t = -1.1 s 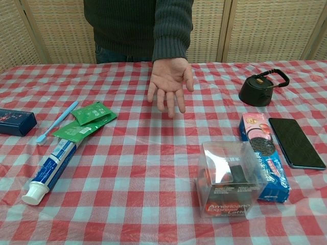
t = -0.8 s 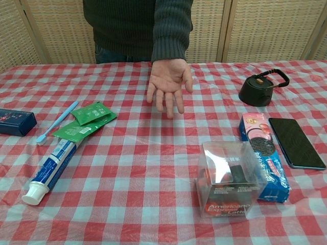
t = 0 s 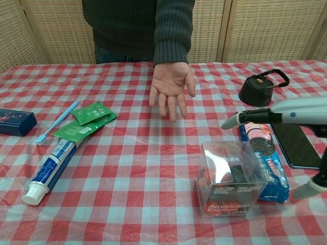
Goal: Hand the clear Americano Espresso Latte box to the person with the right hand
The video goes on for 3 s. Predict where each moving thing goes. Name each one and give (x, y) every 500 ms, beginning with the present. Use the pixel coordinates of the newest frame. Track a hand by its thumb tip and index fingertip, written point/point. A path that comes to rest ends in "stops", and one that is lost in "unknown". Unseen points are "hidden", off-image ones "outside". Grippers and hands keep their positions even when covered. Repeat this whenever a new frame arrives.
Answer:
clear Americano Espresso Latte box: (229, 179) (229, 180) (195, 89) (184, 71) (187, 71) (188, 71) (184, 71)
hand (human) on the left: (193, 95)/(184, 116) (194, 97)/(185, 118) (193, 97)/(185, 118) (195, 91)/(185, 112) (201, 89)/(192, 109) (203, 88)/(195, 109) (200, 90)/(192, 109)
right hand (five-fingered robot): (294, 195)/(222, 127) (231, 195)/(192, 153) (192, 92)/(173, 59) (178, 70)/(162, 34) (203, 55)/(181, 6) (272, 17)/(255, 0) outside

